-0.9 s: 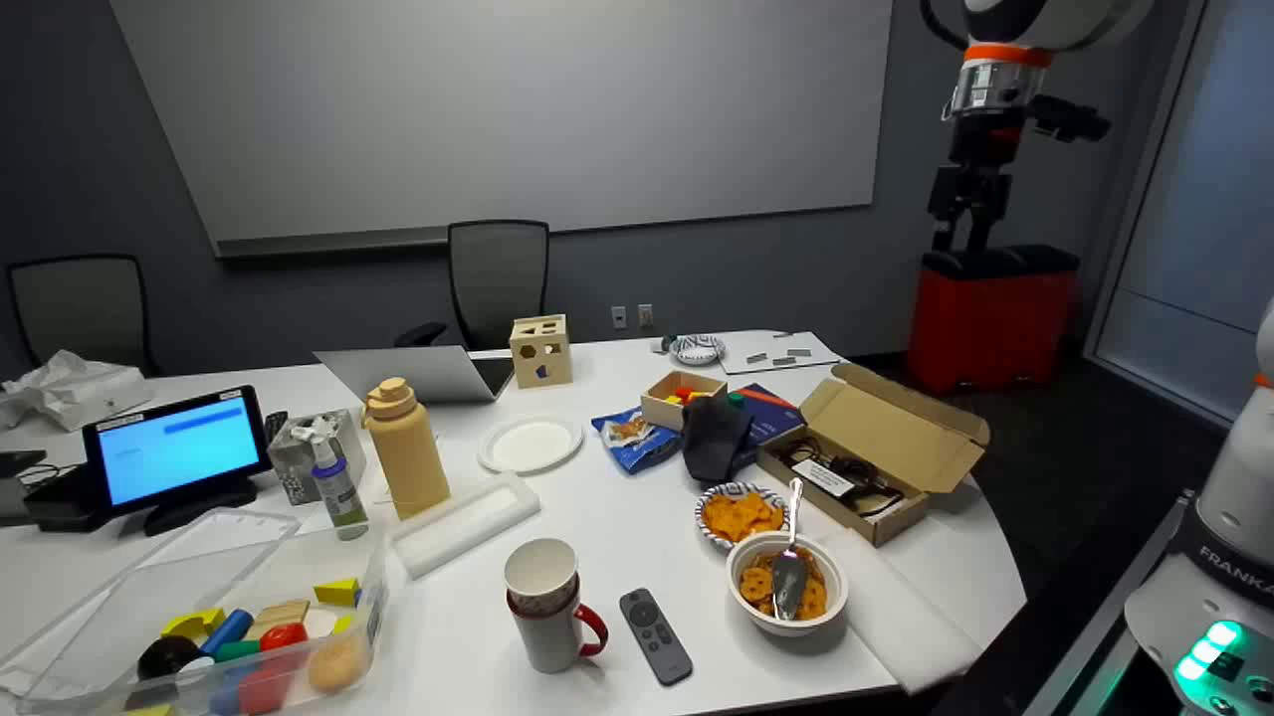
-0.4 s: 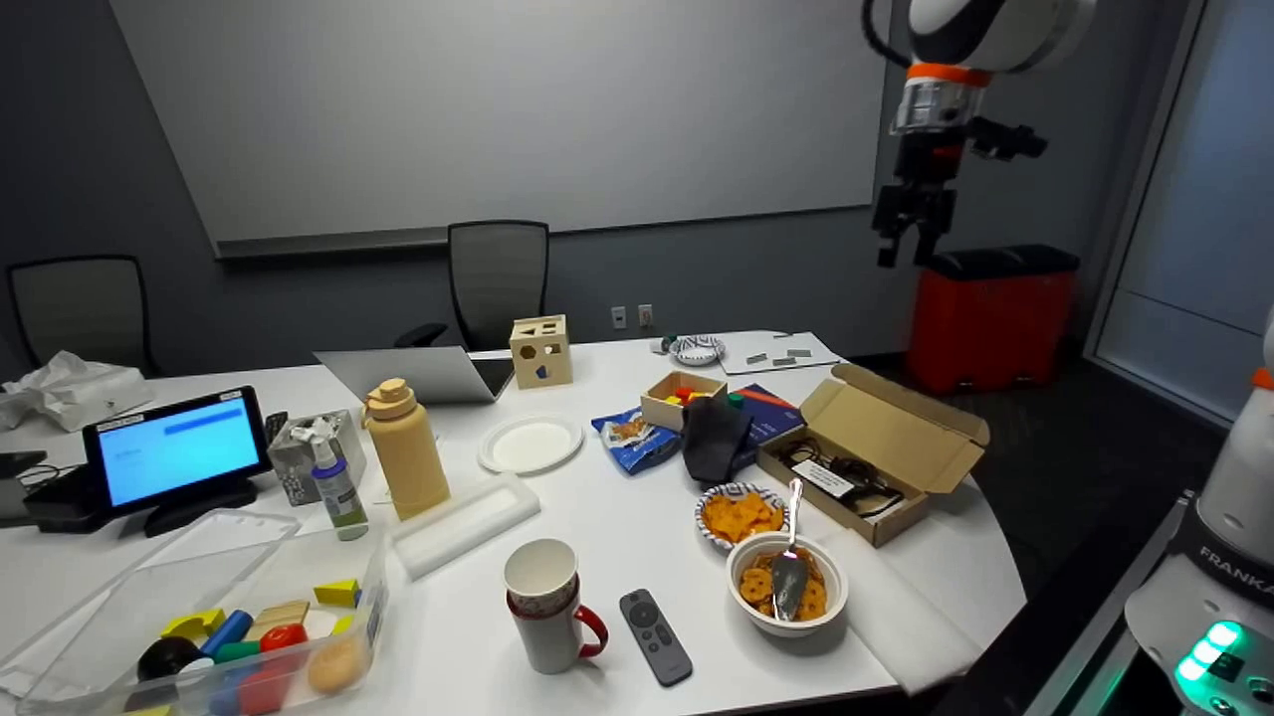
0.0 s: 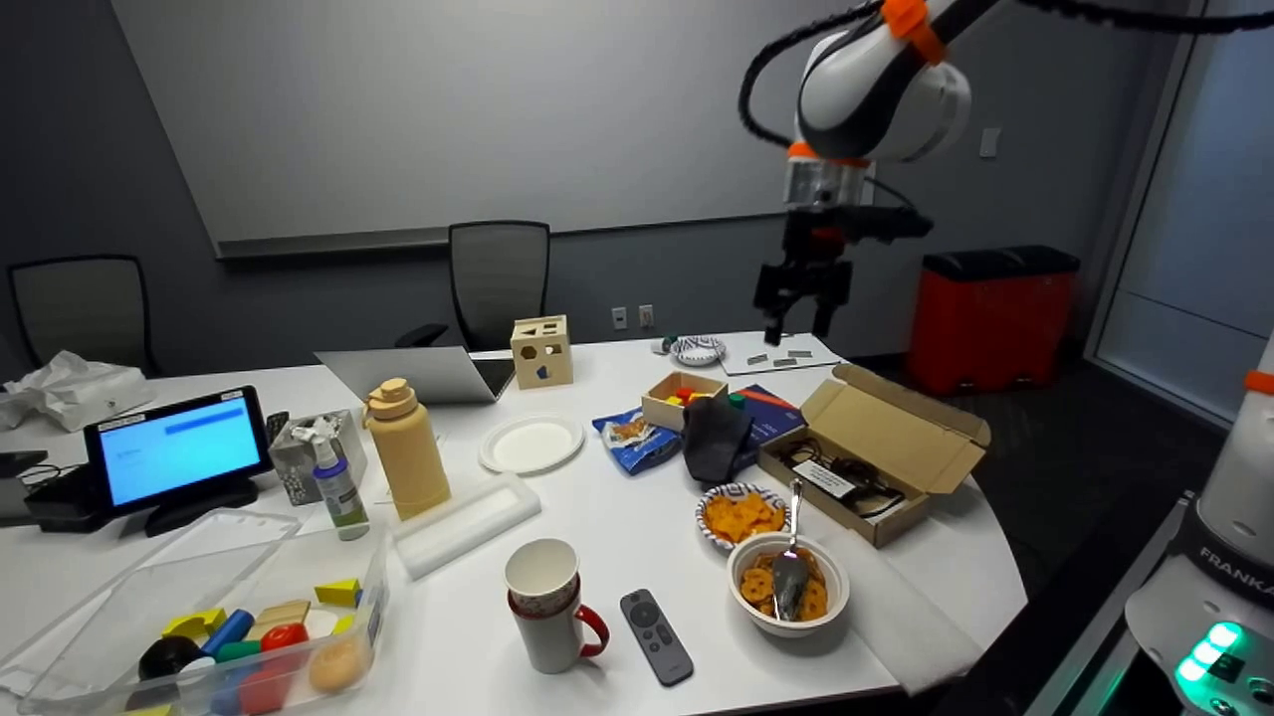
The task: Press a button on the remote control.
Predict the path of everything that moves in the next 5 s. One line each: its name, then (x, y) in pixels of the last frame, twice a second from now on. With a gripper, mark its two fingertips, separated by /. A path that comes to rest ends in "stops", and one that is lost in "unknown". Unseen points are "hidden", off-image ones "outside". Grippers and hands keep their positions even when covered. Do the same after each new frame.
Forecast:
gripper: (819, 335)/(776, 343) (728, 455)/(677, 469) (718, 517)/(669, 540) (712, 518)/(664, 542) (708, 528)/(669, 556) (687, 562)/(673, 574) (655, 583)/(655, 583) (640, 603)/(640, 603) stops

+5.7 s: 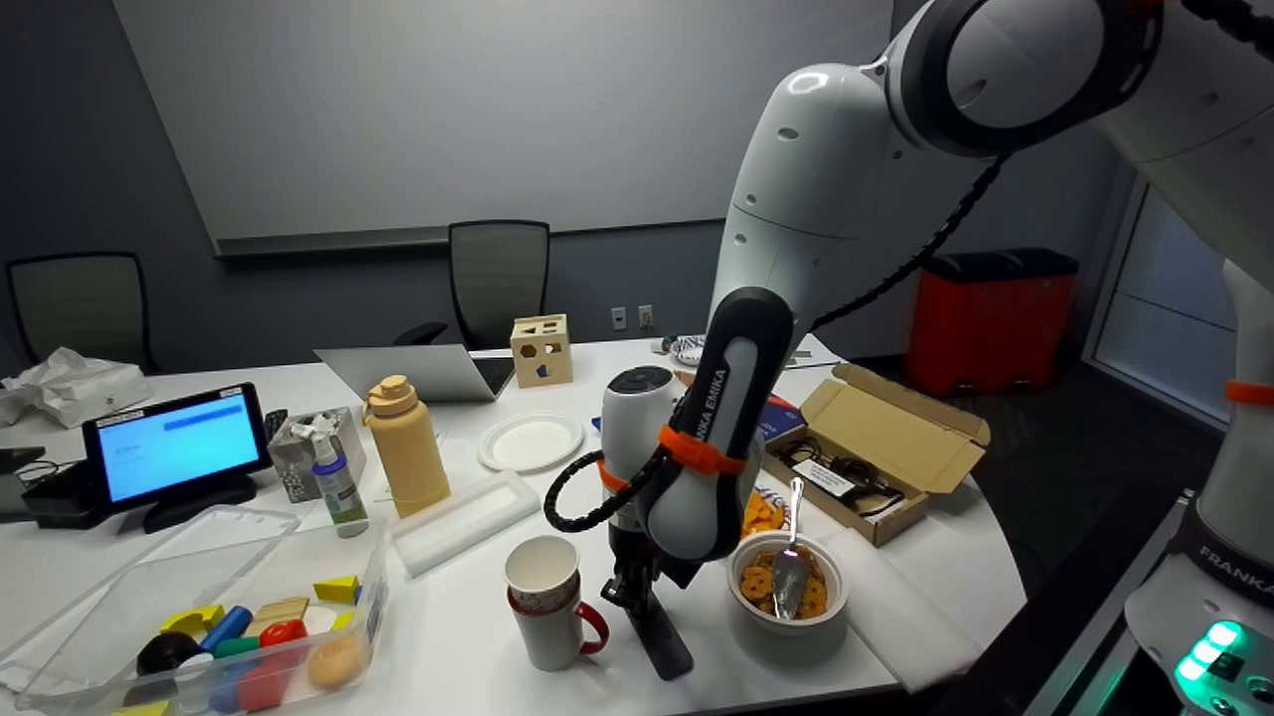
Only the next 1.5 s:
gripper: (637, 612)/(637, 612) (643, 612)/(643, 612) (612, 597)/(612, 598) (624, 555)/(601, 578)

